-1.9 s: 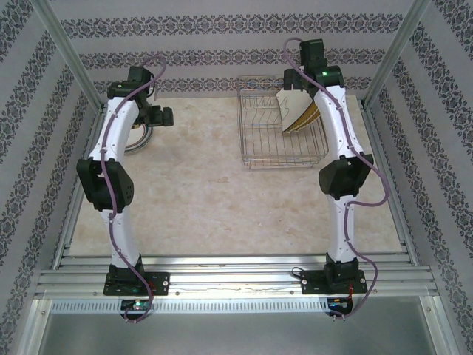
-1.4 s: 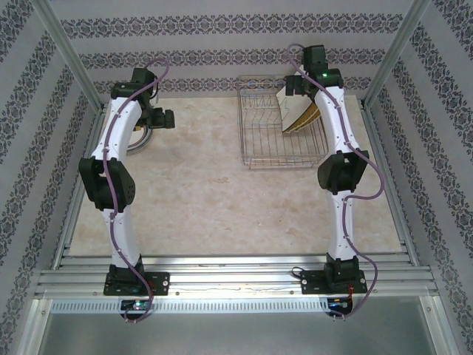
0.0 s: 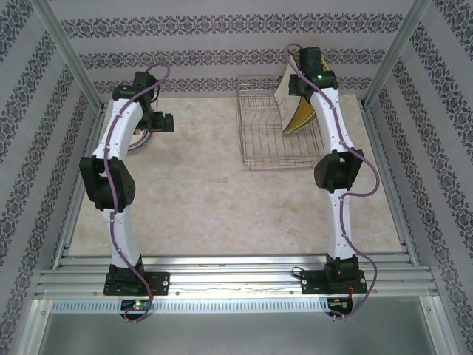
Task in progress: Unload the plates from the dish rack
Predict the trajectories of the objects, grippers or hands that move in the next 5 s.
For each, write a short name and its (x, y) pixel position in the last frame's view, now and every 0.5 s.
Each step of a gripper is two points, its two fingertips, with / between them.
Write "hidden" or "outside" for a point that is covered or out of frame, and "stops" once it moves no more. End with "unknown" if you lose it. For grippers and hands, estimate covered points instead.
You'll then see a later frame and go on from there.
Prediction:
white square plate: (290, 95) (288, 95) (288, 95) (289, 92) (287, 83) (284, 76) (275, 82) (262, 97) (250, 107) (242, 105) (230, 110)
robot's left gripper: (140, 132)/(167, 131) (140, 133)/(167, 131) (140, 133)/(167, 131) (140, 133)/(167, 131) (140, 133)/(167, 131) (141, 133)/(168, 131) (142, 132)/(169, 131) (142, 132)/(169, 131) (142, 131)/(168, 130) (184, 126)/(200, 118) (202, 117)/(211, 110)
robot's right gripper: (299, 87)/(300, 87) (297, 88)/(299, 88) (296, 87)/(298, 87) (297, 86)/(298, 86) (299, 74)/(301, 74) (298, 65)/(299, 65) (289, 74)/(290, 74) (282, 92)/(283, 93) (278, 111)/(278, 111) (271, 110)/(271, 111) (256, 116)/(256, 116)

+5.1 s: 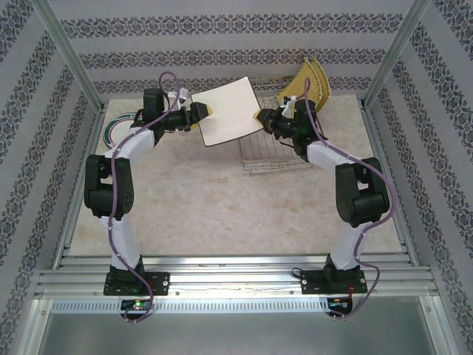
white square plate: (228, 112) (227, 108) (219, 106) (200, 108) (182, 109) (178, 112) (176, 122) (177, 136) (180, 135) (183, 134) (186, 132)
robot's left gripper: (203, 119)/(211, 112) (207, 117)/(208, 116) (206, 119)/(206, 119) (185, 119)/(185, 119) (167, 122)/(167, 121) (175, 130)/(176, 129) (178, 140)/(178, 139) (180, 152)/(180, 151) (187, 149)/(187, 148) (189, 148)/(187, 137) (190, 150)/(189, 129)
robot's right gripper: (255, 115)/(256, 115) (253, 110)/(253, 110) (246, 102)/(253, 115) (256, 92)/(271, 105) (288, 109)/(316, 109) (293, 135)/(321, 131) (294, 134)/(321, 130) (289, 133)/(316, 127) (287, 134)/(314, 127) (287, 135)/(314, 128) (286, 139)/(313, 132)

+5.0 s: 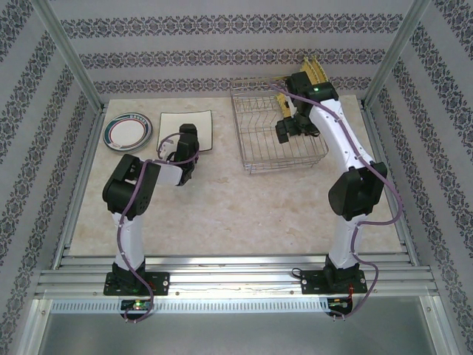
yellow woven square plate: (300, 98) (300, 98) (300, 98) (300, 98) (300, 98) (300, 97) (299, 97) (295, 94) (294, 93) (296, 91) (297, 87)
robot's left gripper: (190, 150)/(189, 129) (188, 157)/(191, 135) (175, 167)/(188, 147) (163, 124)/(191, 121) (165, 121)/(191, 121) (166, 123)/(191, 123) (166, 120)/(192, 120) (166, 120)/(192, 120) (166, 122)/(192, 122) (164, 125)/(190, 125) (163, 128)/(189, 127)
robot's right gripper: (286, 139)/(313, 132) (286, 140)/(313, 134) (283, 138)/(310, 131) (300, 108)/(329, 107) (302, 96)/(325, 97) (301, 90)/(323, 91) (303, 91)/(317, 93) (306, 90)/(310, 91) stops

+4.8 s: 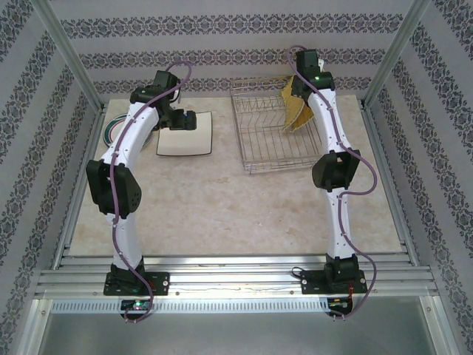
yellow woven square plate: (297, 90) (296, 82) (295, 69) (289, 60) (267, 75) (258, 91) (252, 101) (252, 102) (251, 106) (242, 107) (236, 110)
robot's left gripper: (163, 127)/(189, 126) (163, 127)/(189, 126) (163, 127)/(189, 126) (163, 126)/(189, 125) (163, 127)/(189, 126) (164, 129)/(190, 129) (165, 129)/(191, 128) (186, 127)/(208, 124) (200, 118)/(212, 112) (205, 117)/(214, 111) (207, 117)/(212, 113)
robot's right gripper: (307, 89)/(309, 90) (300, 87)/(303, 88) (306, 66)/(309, 67) (306, 56)/(309, 56) (289, 83)/(291, 84) (279, 112)/(280, 114) (278, 110)/(278, 112) (276, 114)/(276, 116) (275, 118)/(275, 120) (267, 116)/(267, 118) (261, 117)/(261, 119)

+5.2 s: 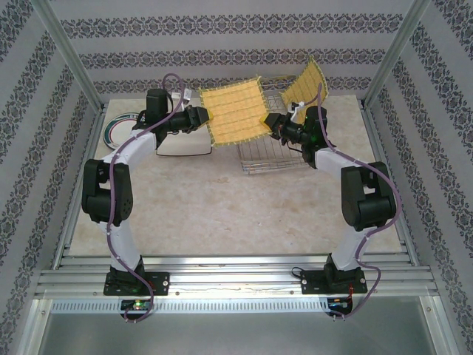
yellow woven square plate: (235, 112) (235, 113) (231, 114) (215, 108) (193, 99) (176, 107) (175, 114) (179, 120) (182, 126) (183, 130) (183, 134)
robot's left gripper: (210, 118)/(212, 116) (211, 116)/(211, 116) (207, 117)/(207, 116) (195, 112)/(195, 111) (175, 107)/(175, 106) (160, 123)/(160, 122) (165, 129)/(165, 128) (174, 139)/(174, 138) (177, 142)/(178, 141) (179, 144)/(179, 143) (179, 156)/(181, 147)
robot's right gripper: (261, 119)/(261, 121) (259, 116)/(261, 123) (259, 113)/(265, 129) (267, 116)/(278, 131) (274, 117)/(287, 131) (280, 118)/(297, 131) (299, 115)/(326, 117) (305, 119)/(334, 117) (304, 123)/(333, 120) (300, 125)/(329, 122) (300, 124)/(328, 121)

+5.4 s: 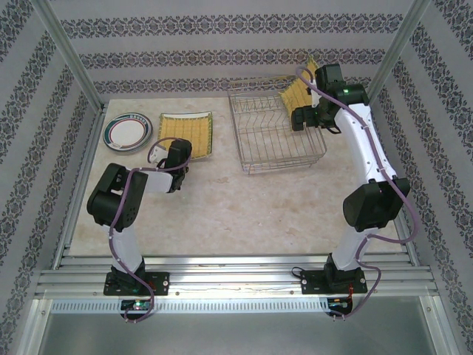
yellow woven square plate: (305, 95) (305, 95) (305, 95) (305, 95) (305, 95) (305, 95) (301, 93) (303, 91) (309, 83) (314, 67) (317, 57)
robot's left gripper: (177, 160)/(182, 144) (179, 159)/(186, 143) (178, 158)/(186, 142) (173, 158)/(191, 142) (165, 125)/(191, 122) (165, 127)/(189, 127) (166, 124)/(190, 123) (166, 124)/(190, 123) (166, 128)/(190, 127) (163, 127)/(187, 126) (160, 130)/(185, 129)
robot's right gripper: (299, 125)/(328, 122) (298, 123)/(326, 121) (298, 123)/(326, 121) (301, 113)/(328, 112) (314, 87)/(341, 86) (313, 91)/(329, 91) (315, 87)/(318, 87) (320, 87)/(323, 88) (322, 86)/(325, 87) (328, 71)/(331, 71) (332, 61)/(336, 62)

